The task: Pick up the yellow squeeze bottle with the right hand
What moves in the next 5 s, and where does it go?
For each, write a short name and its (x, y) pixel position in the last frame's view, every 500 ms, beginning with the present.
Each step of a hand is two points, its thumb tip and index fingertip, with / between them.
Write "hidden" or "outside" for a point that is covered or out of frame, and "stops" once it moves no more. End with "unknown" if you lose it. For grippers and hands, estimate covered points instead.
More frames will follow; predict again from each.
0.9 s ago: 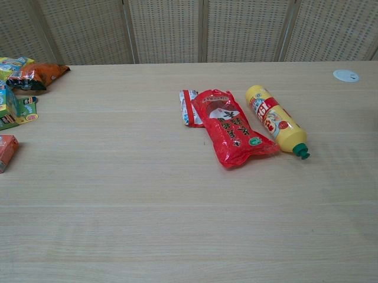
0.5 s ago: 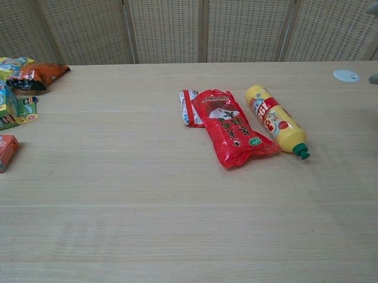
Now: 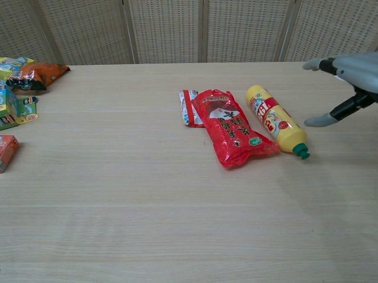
yellow squeeze bottle with green cap: (276, 120) (276, 120) (276, 120) (276, 120) (281, 119) (289, 113) (291, 111) (286, 115) (283, 119) (282, 100) (280, 54)
right robot hand: (305, 123)/(304, 67) (275, 134)/(275, 85) (263, 133)/(264, 85) (266, 139)/(264, 91) (287, 138)/(282, 90) (305, 127)/(299, 81) (290, 127)/(286, 83) (278, 135)/(270, 90) (272, 134)/(266, 97) (272, 115)/(267, 77) (266, 73)/(265, 25)

